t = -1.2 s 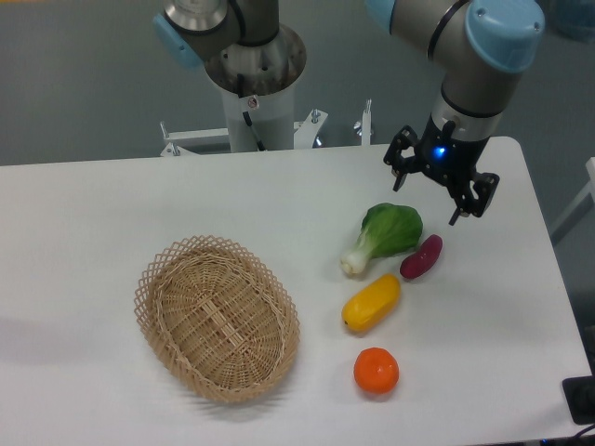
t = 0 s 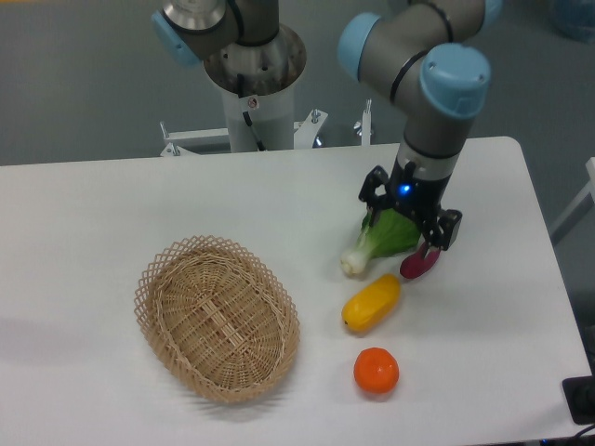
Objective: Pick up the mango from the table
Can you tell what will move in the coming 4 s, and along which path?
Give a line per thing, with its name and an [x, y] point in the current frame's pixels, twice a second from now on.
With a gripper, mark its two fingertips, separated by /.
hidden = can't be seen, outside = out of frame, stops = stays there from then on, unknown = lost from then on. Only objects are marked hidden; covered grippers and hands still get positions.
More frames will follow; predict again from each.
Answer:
yellow mango: [371, 303] [371, 303] [371, 303] [371, 303] [367, 304] [367, 306] [373, 298] [382, 283] [390, 268]
gripper: [420, 253]/[373, 225] [399, 291]/[353, 265] [394, 310]/[351, 284] [383, 310]/[342, 283] [383, 312]/[346, 288] [378, 311]/[357, 298] [384, 307]/[362, 295] [378, 292]/[354, 281] [404, 270]/[374, 261]

